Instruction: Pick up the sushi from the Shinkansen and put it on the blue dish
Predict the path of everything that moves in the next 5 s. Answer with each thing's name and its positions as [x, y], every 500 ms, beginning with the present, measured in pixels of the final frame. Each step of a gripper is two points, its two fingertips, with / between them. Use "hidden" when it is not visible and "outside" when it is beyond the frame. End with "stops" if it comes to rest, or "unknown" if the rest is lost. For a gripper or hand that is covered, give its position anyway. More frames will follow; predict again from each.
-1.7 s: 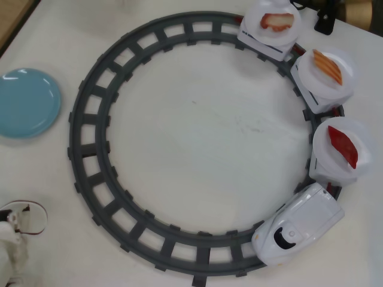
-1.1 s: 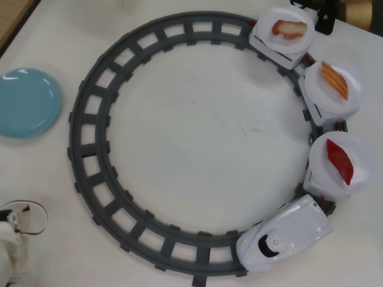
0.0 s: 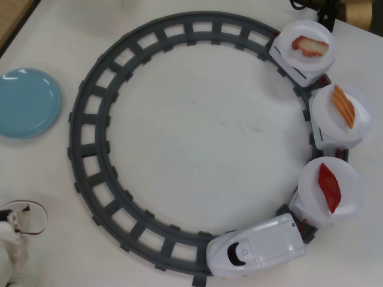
red tuna sushi: [329, 188] [321, 198] [312, 209] [302, 219] [291, 227] [278, 234] [264, 240] [249, 244] [234, 246] [218, 247] [203, 246]
orange salmon sushi: [343, 106] [345, 120] [346, 133] [345, 146] [342, 159] [339, 171] [333, 184] [326, 196] [317, 207] [307, 217] [296, 226]
red and white octopus sushi: [311, 47] [318, 56] [326, 66] [332, 78] [337, 89] [341, 101] [344, 113] [345, 127] [345, 140] [343, 153] [338, 165]
white toy Shinkansen engine: [256, 247] [240, 250] [225, 253] [209, 254] [194, 253] [180, 250] [166, 245] [152, 239] [139, 231] [126, 221] [117, 211]
train car with white plate: [329, 191] [321, 202] [312, 213] [301, 222] [290, 231] [278, 238] [266, 244] [251, 248] [235, 250] [220, 252] [205, 251]
train car with white plate: [341, 116] [342, 129] [343, 141] [341, 154] [338, 166] [334, 179] [329, 190] [321, 202] [312, 212] [302, 222] [290, 230]
train car with white plate: [304, 51] [312, 61] [321, 72] [328, 83] [333, 94] [338, 106] [341, 117] [344, 129] [344, 142] [342, 155] [338, 167]
white robot gripper: [18, 230]/[13, 221] [19, 225]/[15, 215] [17, 218]/[15, 206] [19, 204]/[16, 192] [50, 196]/[46, 181] [97, 204]/[95, 184] [136, 221]/[136, 198] [153, 235]/[153, 210] [157, 244]/[155, 217] [165, 249]/[163, 220] [167, 252]/[164, 225]

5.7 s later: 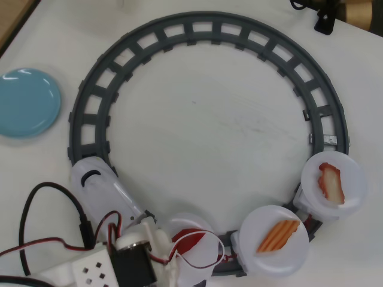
red tuna sushi: [181, 243] hidden hidden hidden [133, 185] [72, 163] [30, 141] [20, 119] [9, 98] [14, 101] [18, 103]
orange salmon sushi: [279, 236] [264, 242] [250, 246] [235, 248] [219, 249] [203, 248] [187, 246] [171, 241] [156, 236] [143, 228] [131, 220]
red and white octopus sushi: [331, 183] [324, 194] [315, 206] [306, 215] [296, 225] [283, 232] [269, 238] [254, 242] [239, 246] [223, 247] [207, 247]
white toy Shinkansen engine: [105, 196] [98, 185] [91, 173] [88, 160] [84, 146] [84, 133] [84, 121] [86, 109] [88, 97] [93, 87] [98, 77]
train car with white plate: [184, 249] [169, 245] [157, 239] [143, 231] [128, 222] [117, 212] [108, 201] [100, 189] [92, 177] [87, 164] [83, 151]
train car with white plate: [272, 241] [259, 246] [245, 249] [230, 251] [214, 252] [198, 250] [182, 247] [167, 242] [153, 237] [140, 229] [128, 221]
train car with white plate: [333, 185] [326, 196] [318, 207] [308, 217] [298, 226] [285, 234] [272, 241] [257, 245] [243, 249] [227, 250] [211, 252]
white robot gripper: [169, 256]/[163, 232] [172, 249]/[166, 231] [160, 235]/[154, 222] [154, 217]/[149, 203] [132, 193]/[128, 178] [69, 170]/[67, 156] [27, 149]/[26, 134] [16, 127]/[17, 112] [6, 105]/[7, 91] [10, 108]/[11, 93] [15, 111]/[15, 95]

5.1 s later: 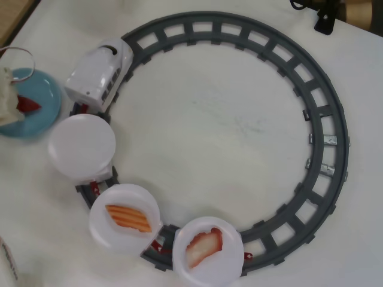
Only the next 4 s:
orange salmon sushi: [128, 218] [117, 208] [106, 196] [98, 183] [91, 170] [86, 157] [83, 144] [81, 130] [81, 118]
red and white octopus sushi: [204, 247] [189, 245] [174, 240] [159, 233] [144, 226] [132, 218] [121, 208] [110, 198] [102, 187]
white toy Shinkansen engine: [99, 75] [106, 65] [115, 56] [124, 48] [134, 41] [145, 35] [156, 29] [168, 23] [180, 20]
train car with white plate: [83, 149] [81, 135] [80, 121] [83, 109] [85, 96] [90, 84] [96, 74] [104, 63] [112, 54]
train car with white plate: [125, 219] [114, 210] [104, 198] [97, 185] [90, 172] [86, 159] [82, 146] [80, 133] [80, 120]
train car with white plate: [208, 252] [193, 251] [177, 246] [162, 241] [148, 235] [135, 228] [123, 218] [113, 208] [104, 197]
white robot gripper: [16, 112]/[16, 96] [1, 112]/[4, 90] outside outside outside outside [12, 216]/[10, 204] [17, 226]/[14, 214] [17, 227]/[13, 216]

